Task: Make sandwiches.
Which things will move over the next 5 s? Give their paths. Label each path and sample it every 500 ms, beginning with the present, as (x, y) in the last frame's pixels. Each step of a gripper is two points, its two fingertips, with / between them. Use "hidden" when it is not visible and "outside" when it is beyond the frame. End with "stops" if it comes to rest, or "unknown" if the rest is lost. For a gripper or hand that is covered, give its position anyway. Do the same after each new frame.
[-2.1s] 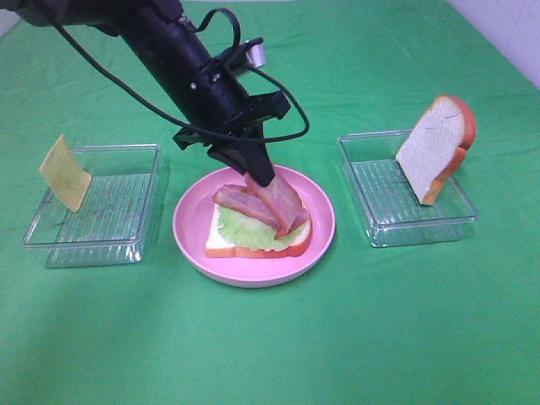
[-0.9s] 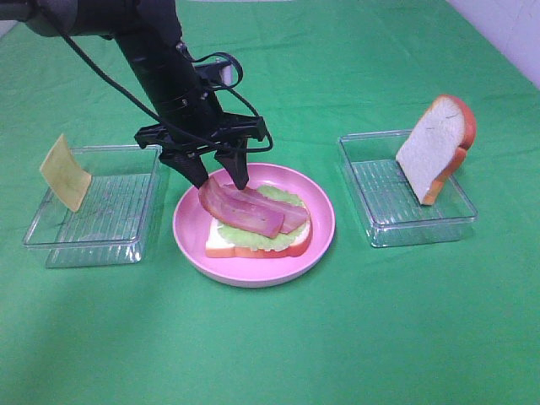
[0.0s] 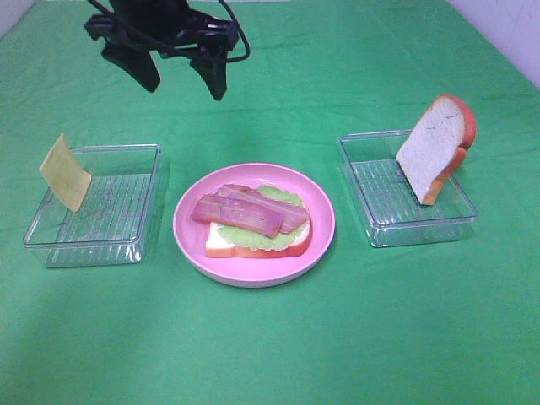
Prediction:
yellow cheese slice: (65, 173) (65, 173) (65, 173) (65, 173) (65, 173) (66, 174) (68, 176) (110, 140) (201, 111) (281, 146) (287, 183)
left gripper: (152, 92)/(218, 100) (92, 47)/(160, 61) (22, 50)/(93, 48) (7, 118)/(73, 114) (24, 159)/(76, 157) (40, 165)/(70, 165) (51, 164)/(62, 165) (94, 129)/(102, 128) (188, 104)/(194, 99) (271, 140)/(277, 135) (272, 177)/(279, 174)

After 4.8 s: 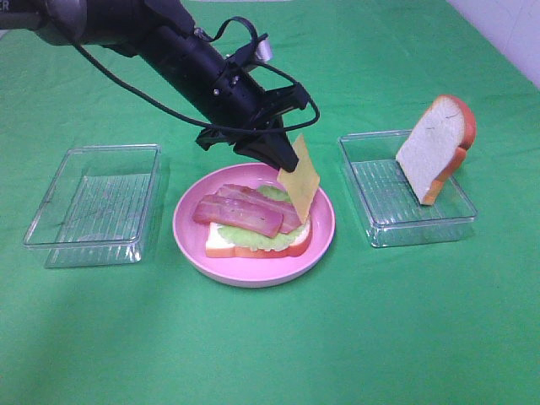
yellow cheese slice: (300, 177) (268, 191) (264, 196) (262, 200) stops
left gripper: (289, 171)/(295, 167) (247, 185)/(253, 185) (213, 150)/(235, 155) (180, 112)/(218, 122) (134, 81)/(187, 96) (53, 70)/(116, 91) outside outside outside outside outside
right gripper: outside outside outside outside outside outside outside outside outside (488, 69)/(489, 91) (424, 78)/(494, 70)

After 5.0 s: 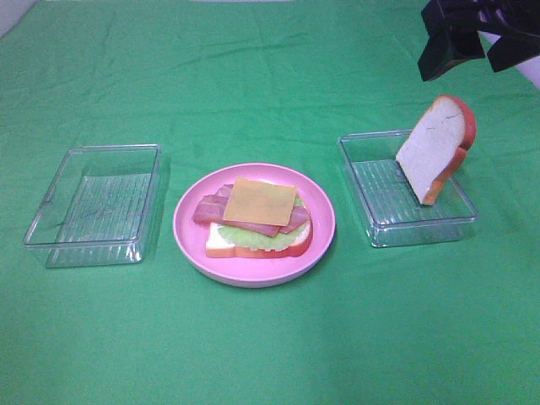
white bread slice: (436, 149) (436, 149) (436, 149) (436, 149) (436, 149) (434, 152) (442, 96) (395, 85) (326, 114) (254, 151) (233, 171)
right gripper: (424, 78)/(494, 70) (438, 77)/(503, 77) (449, 79)/(508, 87) (438, 112)/(494, 119) (429, 133)/(478, 140) (438, 138)/(468, 134) (448, 84)/(479, 76) (404, 69)/(436, 71) (338, 100)/(367, 108) (269, 139)/(293, 152) (248, 160)/(271, 174)

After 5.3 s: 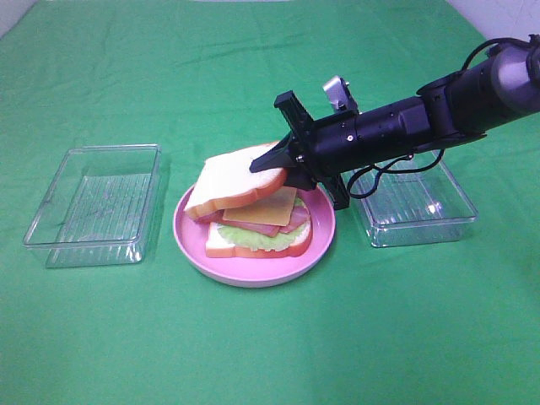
white bread slice: (236, 180) (243, 189) (247, 195) (249, 196) stops
right gripper: (250, 169)/(273, 181) (249, 170)/(285, 193) (248, 175)/(294, 205) (252, 180)/(299, 211) (288, 179)/(337, 198) (378, 189)/(418, 201) (489, 211)/(501, 230) outside outside outside outside

